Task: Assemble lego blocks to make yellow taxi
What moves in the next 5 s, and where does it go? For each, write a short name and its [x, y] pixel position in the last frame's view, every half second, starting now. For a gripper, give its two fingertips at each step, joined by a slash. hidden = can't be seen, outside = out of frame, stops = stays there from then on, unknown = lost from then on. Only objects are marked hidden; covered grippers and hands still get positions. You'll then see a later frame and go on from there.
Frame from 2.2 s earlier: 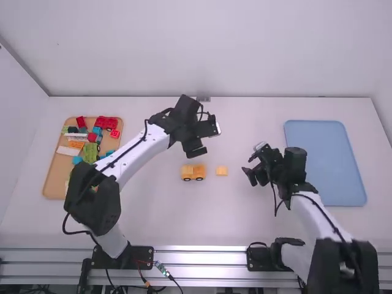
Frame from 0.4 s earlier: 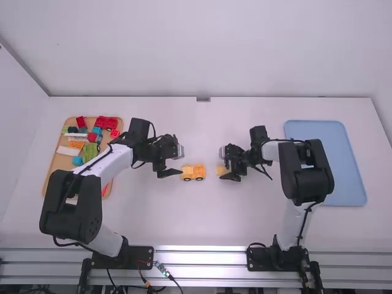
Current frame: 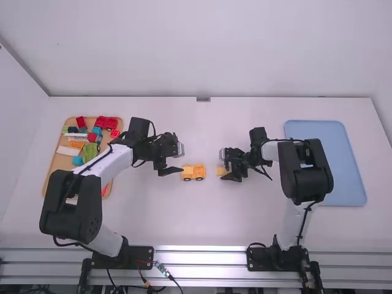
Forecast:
small yellow lego brick: [222, 171] [221, 168] [221, 168] [221, 168] [221, 168] [219, 168] [213, 166] [208, 166] [206, 167] [205, 167] [200, 165]
robot's left gripper: [181, 145]/[183, 169] [181, 145]/[183, 169] [181, 145]/[183, 169] [181, 145]/[183, 169] [180, 145]/[183, 169] [180, 151]/[182, 175] [182, 156]/[186, 178] [186, 159]/[188, 181] [187, 163]/[189, 181] [187, 165]/[188, 178] [187, 164]/[188, 177]
robot's right gripper: [221, 178]/[220, 160] [219, 175]/[220, 161] [219, 175]/[220, 162] [220, 173]/[220, 163] [220, 171]/[220, 165] [219, 173]/[219, 167] [212, 170]/[212, 163] [209, 168]/[208, 162] [206, 170]/[206, 164] [205, 171]/[205, 165] [199, 166]/[198, 159]

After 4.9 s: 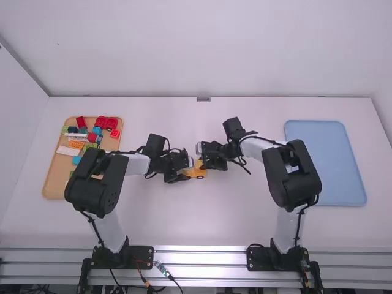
robot's right gripper: [201, 168]/[200, 162] [199, 171]/[198, 164] [199, 171]/[198, 164] [198, 172]/[197, 165] [197, 179]/[194, 162] [201, 176]/[199, 155] [198, 166]/[198, 166] [196, 166]/[196, 166] [196, 167]/[196, 167] [194, 168]/[194, 168] [202, 165]/[202, 165]

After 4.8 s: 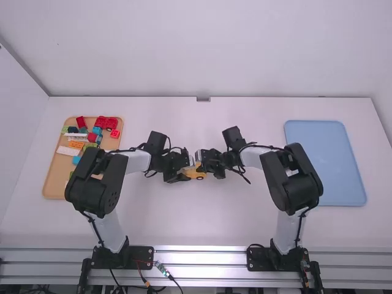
robot's left gripper: [186, 166]/[188, 178] [186, 165]/[187, 178] [184, 157]/[186, 179] [151, 124]/[164, 143] [82, 127]/[108, 127] [55, 148]/[76, 131] [62, 144]/[77, 124] [66, 145]/[79, 125] [73, 148]/[84, 133] [72, 147]/[80, 135] [72, 151]/[80, 138]
robot's right gripper: [197, 170]/[197, 170] [211, 160]/[212, 159] [212, 168]/[220, 148] [212, 164]/[222, 144] [212, 162]/[222, 143] [211, 157]/[222, 139] [211, 157]/[222, 139] [211, 157]/[223, 139] [212, 155]/[225, 139] stops

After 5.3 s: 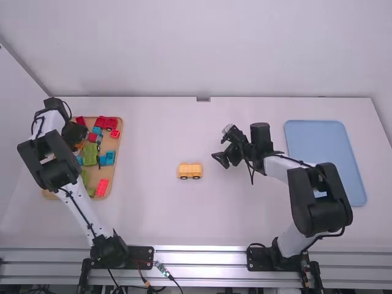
flat orange lego piece: [76, 145] [75, 144] hidden hidden hidden hidden hidden hidden hidden hidden [153, 131]
robot's left gripper: [75, 150]/[83, 138] [78, 148]/[82, 140] [78, 147]/[82, 142] [76, 148]/[81, 140] [74, 148]/[82, 138] [77, 150]/[83, 142] [77, 149]/[81, 144] [76, 150]/[80, 146] [75, 133]/[80, 129] [106, 115]/[113, 113] [144, 129]/[151, 129]
robot's right gripper: [212, 155]/[226, 139] [212, 155]/[226, 139] [212, 155]/[226, 138] [212, 155]/[226, 139] [212, 155]/[226, 139] [212, 155]/[226, 139] [212, 155]/[226, 139] [212, 155]/[226, 139] [211, 149]/[226, 134] [211, 144]/[225, 129] [207, 142]/[219, 125]

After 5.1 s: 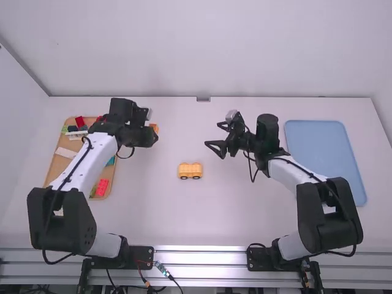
flat orange lego piece: [153, 131] [169, 143] [179, 152] [183, 151] [184, 149] [184, 149] [187, 147] [205, 145] [228, 151] [234, 161] [236, 168]
robot's left gripper: [149, 136]/[155, 137] [169, 148]/[173, 151] [179, 155]/[181, 160] [184, 154]/[185, 160] [186, 151]/[187, 157] [186, 153]/[187, 158] [185, 146]/[189, 162] [176, 137]/[187, 155] [168, 135]/[183, 151] [164, 137]/[180, 152] [163, 137]/[180, 152]
robot's right gripper: [206, 143]/[217, 125] [196, 150]/[201, 132] [189, 161]/[187, 140] [189, 160]/[186, 144] [188, 158]/[185, 144] [184, 154]/[183, 147] [184, 152]/[183, 145] [200, 138]/[202, 135] [225, 144]/[231, 143] [234, 161]/[240, 161] [230, 162]/[237, 162]

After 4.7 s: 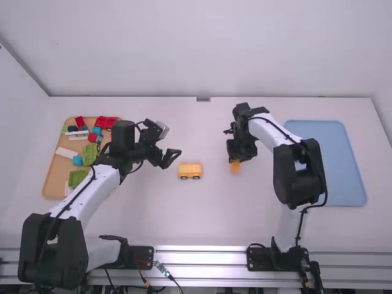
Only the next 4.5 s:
flat orange lego piece: [235, 165] [236, 171] [236, 174] stops
robot's left gripper: [164, 137]/[180, 152] [163, 137]/[180, 152] [162, 139]/[180, 153] [162, 139]/[179, 153] [162, 139]/[179, 154] [160, 141]/[178, 155] [157, 143]/[175, 156] stops
robot's right gripper: [231, 161]/[237, 161] [232, 167]/[239, 167] [233, 170]/[240, 170] [226, 169]/[247, 169] [222, 170]/[240, 166] [224, 171]/[243, 166] [228, 179]/[245, 174] [230, 176]/[243, 173] [229, 177]/[238, 174] [229, 177]/[235, 174]

